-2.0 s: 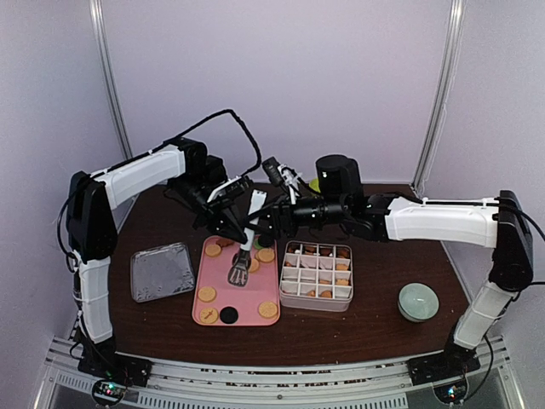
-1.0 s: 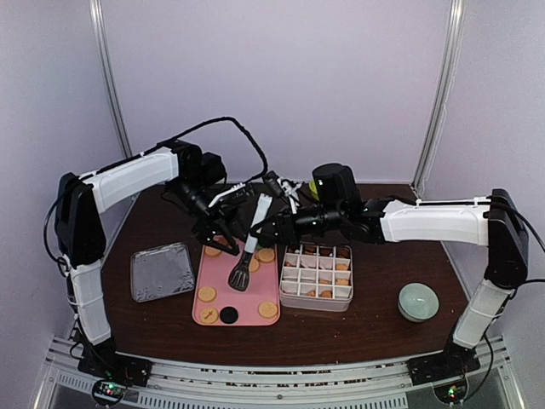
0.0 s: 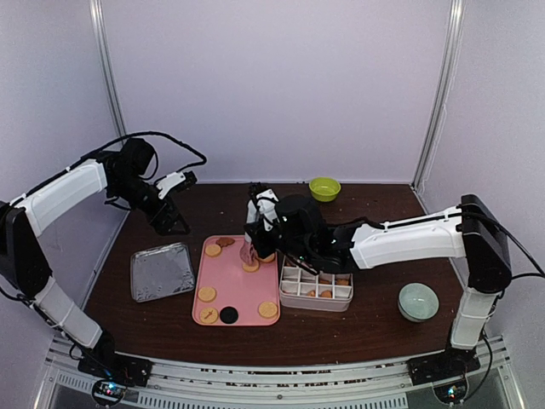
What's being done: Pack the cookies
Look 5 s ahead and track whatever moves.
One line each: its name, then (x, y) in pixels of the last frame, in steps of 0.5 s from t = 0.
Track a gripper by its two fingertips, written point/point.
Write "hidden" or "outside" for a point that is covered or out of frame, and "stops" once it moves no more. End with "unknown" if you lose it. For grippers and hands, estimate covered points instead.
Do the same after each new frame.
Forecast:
white-handled metal tongs: (250, 233) (247, 231) (245, 233) (257, 240) (259, 246) (259, 253) (258, 259) (259, 260) (265, 260) (267, 260) (267, 253)
round tan cookie: (251, 265) (251, 265) (251, 265) (253, 266) (257, 273) (260, 283) stops
robot's left gripper: (177, 212)/(188, 231) (166, 209)/(179, 229) (165, 210)/(178, 230) (166, 206)/(179, 226) (166, 207)/(179, 227) (167, 208)/(179, 227) (168, 208)/(180, 227) (169, 208)/(180, 227) (169, 208)/(180, 227) (173, 216)/(183, 234) (179, 230)/(186, 247)
robot's right gripper: (247, 227)/(255, 223) (243, 224)/(254, 219) (241, 227)/(253, 221) (243, 232)/(255, 227) (253, 243)/(264, 238) (251, 251)/(263, 245) (253, 256)/(266, 248) (256, 257)/(271, 248) (254, 251)/(269, 241) (252, 243)/(261, 237) (254, 244)/(261, 239)

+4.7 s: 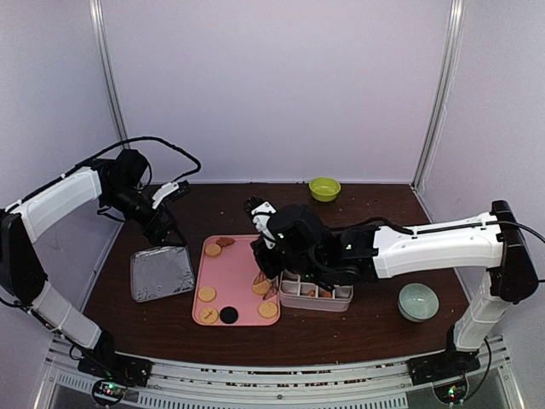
white-handled metal tongs: (267, 260) (267, 247) (263, 244) (258, 244) (254, 248) (251, 245) (247, 241) (245, 238) (241, 235) (236, 231) (236, 229)
robot's left gripper: (178, 227)/(186, 244) (179, 231)/(185, 248) (180, 230)/(185, 249) (204, 242)/(203, 263) (213, 245)/(213, 263) (220, 250)/(218, 266) (220, 262)/(219, 269) (218, 266)/(218, 266) (221, 256)/(221, 256) stops
robot's right gripper: (253, 246)/(262, 239) (255, 234)/(262, 229) (251, 229)/(258, 225) (248, 209)/(256, 208) (239, 198)/(245, 199) (254, 196)/(259, 198) (258, 186)/(263, 190) (252, 183)/(263, 193) (272, 170)/(285, 180) (259, 194)/(258, 193) (236, 211)/(241, 204)

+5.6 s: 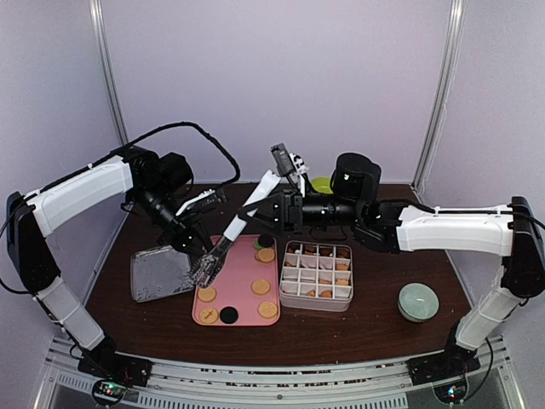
white-handled metal tongs: (235, 229) (232, 232) (285, 327) (324, 371) (330, 377) (331, 377) (333, 376) (318, 351) (293, 330) (267, 309) (244, 292)
round black cookie: (228, 315) (228, 315) (223, 307) stops
robot's left gripper: (215, 259)/(215, 259) (215, 259)/(215, 260) (212, 247)/(210, 256) (224, 277)/(220, 289) (218, 273)/(215, 286) (203, 265)/(201, 279) (196, 267)/(193, 281) (195, 266)/(191, 280) (192, 265)/(186, 276) (196, 272)/(194, 277) (201, 277)/(201, 277)
robot's right gripper: (239, 214)/(242, 209) (233, 217)/(236, 213) (240, 230)/(245, 225) (272, 270)/(286, 260) (313, 384)/(316, 360) (315, 382)/(314, 368) (319, 378)/(318, 376) (302, 339)/(302, 339) (249, 280)/(249, 279) (239, 275)/(239, 274) (231, 274)/(231, 273)

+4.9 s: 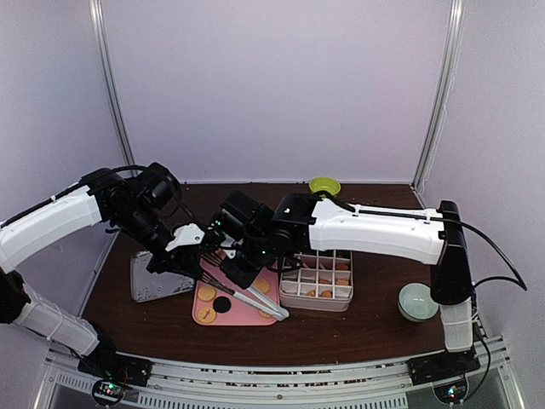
white-handled metal tongs: (244, 291) (240, 308) (237, 322) (236, 323) (235, 324) (240, 318) (242, 268) (246, 224) (244, 222) (244, 226) (243, 229)
robot's left gripper: (201, 275)/(200, 278) (203, 279)/(203, 279) (207, 300)/(199, 314) (217, 308)/(211, 317) (214, 312)/(210, 317) (212, 311)/(212, 311) (219, 292)/(219, 292) (226, 254)/(226, 254) (225, 256)/(225, 256) (223, 261)/(223, 261) (222, 265)/(222, 265)
robot's right gripper: (231, 273)/(231, 272) (235, 274)/(244, 265) (265, 274)/(295, 253) (309, 239)/(345, 231) (312, 240)/(345, 233) (308, 240)/(343, 233) (316, 224)/(347, 219) (287, 224)/(305, 214) (245, 220)/(253, 210) (250, 218)/(251, 210) (247, 227)/(248, 222)

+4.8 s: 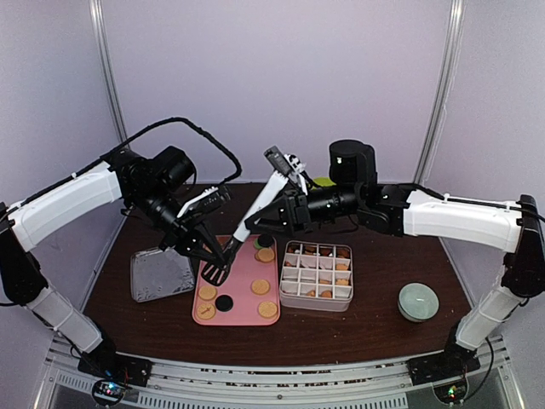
white-handled metal tongs: (244, 228) (242, 230) (240, 230) (240, 229) (239, 226) (238, 227) (245, 235) (253, 248) (251, 250) stops
robot's left gripper: (223, 261)/(223, 261) (223, 264)/(223, 264) (222, 263)/(221, 263) (220, 264)/(220, 264) (223, 260)/(223, 261) (221, 259)/(221, 260) (208, 226)/(207, 239) (156, 193)/(170, 225) (160, 202)/(173, 232) stops
robot's right gripper: (247, 224)/(248, 217) (245, 225)/(246, 222) (242, 225)/(246, 221) (240, 219)/(244, 214) (239, 216)/(242, 212) (236, 215)/(239, 212) (242, 225)/(248, 222) (248, 245)/(256, 239) (244, 246)/(254, 240) stops

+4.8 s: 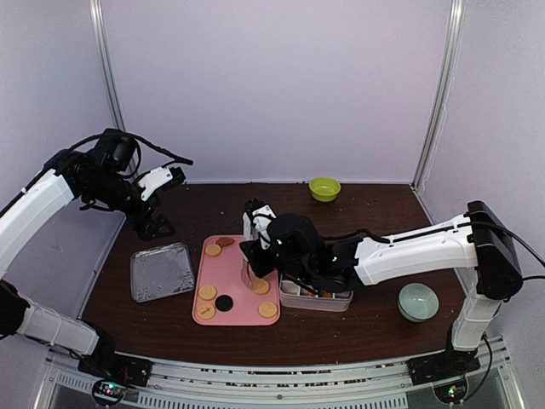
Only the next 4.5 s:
white-handled metal tongs: (250, 251) (251, 257) (257, 258) (265, 240) (315, 246) (338, 251) (341, 256) stops
round tan cookie: (261, 286) (262, 285) (267, 284) (270, 267) (312, 276) (333, 283) (337, 287) (341, 291) stops
robot's left gripper: (161, 205)/(174, 232) (161, 206)/(175, 233) (161, 206)/(175, 233) (161, 206)/(175, 233) (163, 207)/(176, 233) (166, 209)/(178, 234) (167, 210)/(179, 236) (168, 213)/(179, 238) (167, 214)/(178, 238) (172, 217)/(181, 239)
robot's right gripper: (241, 246)/(256, 239) (242, 251)/(257, 243) (251, 254)/(262, 247) (259, 232)/(271, 225) (317, 235)/(329, 230) (337, 251)/(349, 245) (337, 252)/(350, 247) (337, 251)/(352, 245) (340, 243)/(354, 237) (340, 239)/(350, 234)

